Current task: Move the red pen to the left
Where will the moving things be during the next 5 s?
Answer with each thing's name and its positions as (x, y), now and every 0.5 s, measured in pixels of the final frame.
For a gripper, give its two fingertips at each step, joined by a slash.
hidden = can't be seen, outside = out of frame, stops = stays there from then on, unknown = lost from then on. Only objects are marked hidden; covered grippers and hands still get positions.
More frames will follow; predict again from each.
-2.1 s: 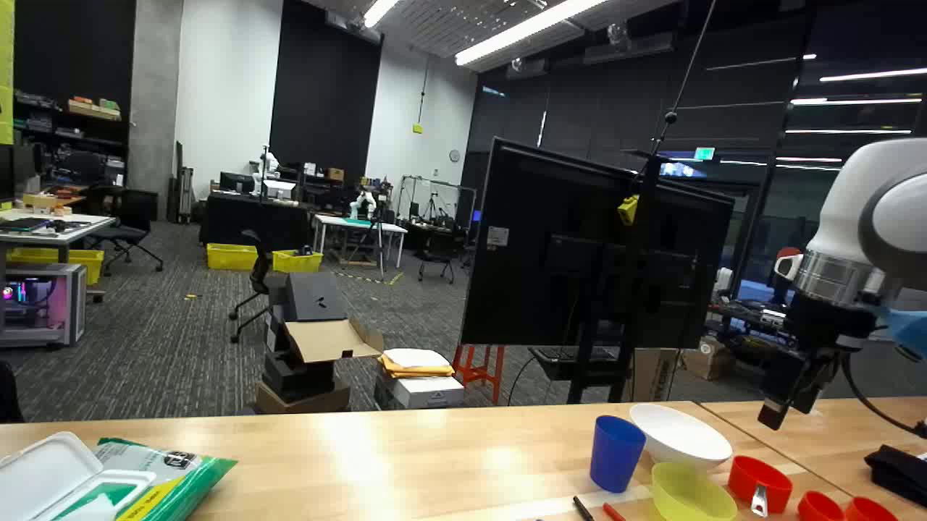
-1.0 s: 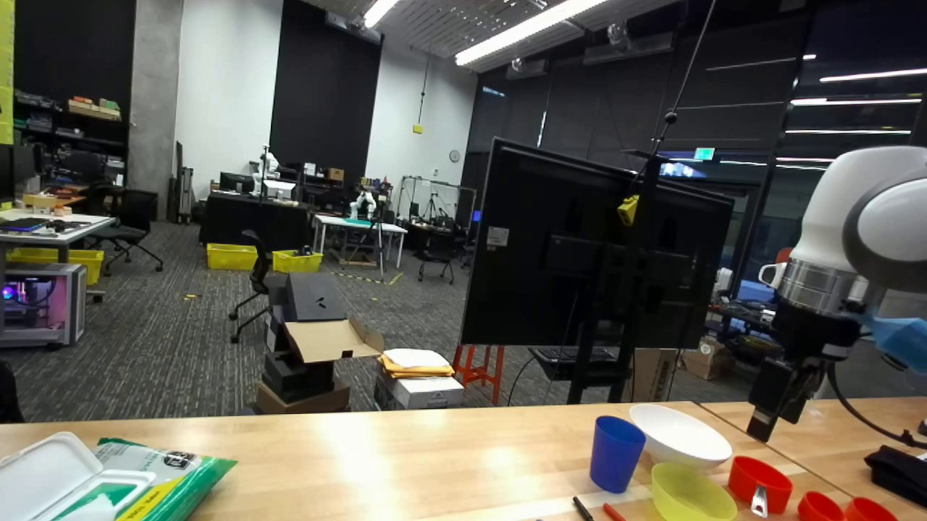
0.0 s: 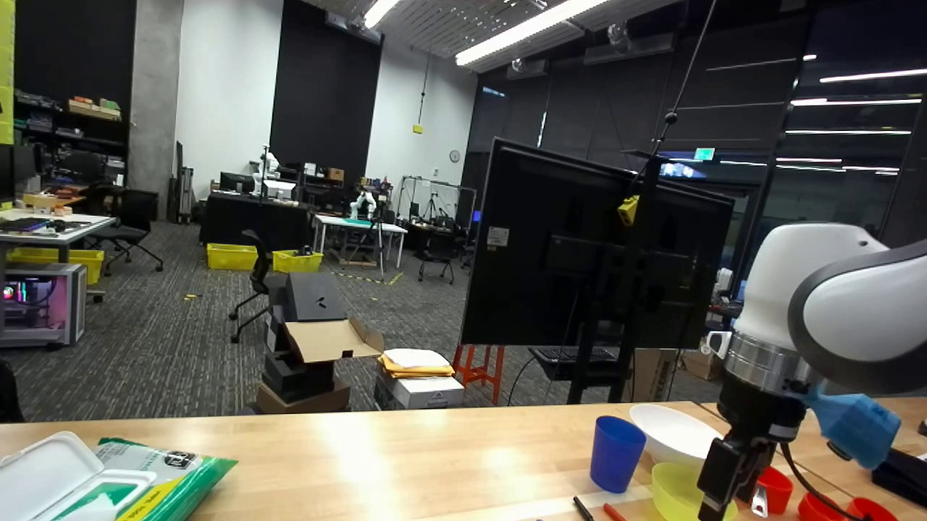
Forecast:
gripper: (737, 499)/outside (704, 515)/outside outside outside outside outside outside outside stops

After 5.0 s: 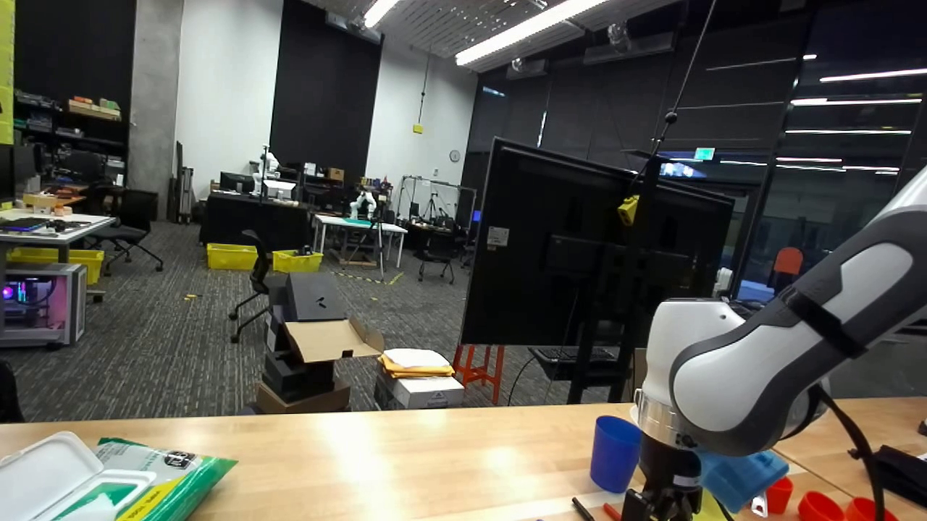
red pen: (616, 514) (616, 514) (616, 514) (616, 514) (613, 514) (610, 515) (607, 515) (607, 515) (608, 515) (598, 512) (575, 518)

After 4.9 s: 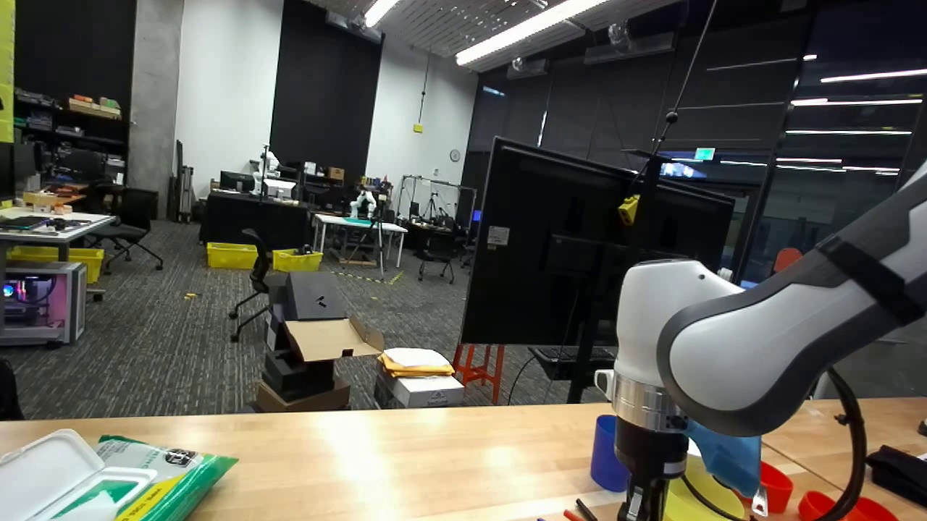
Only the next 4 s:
gripper: outside outside outside outside outside outside outside (652, 505)/outside (679, 505)/outside

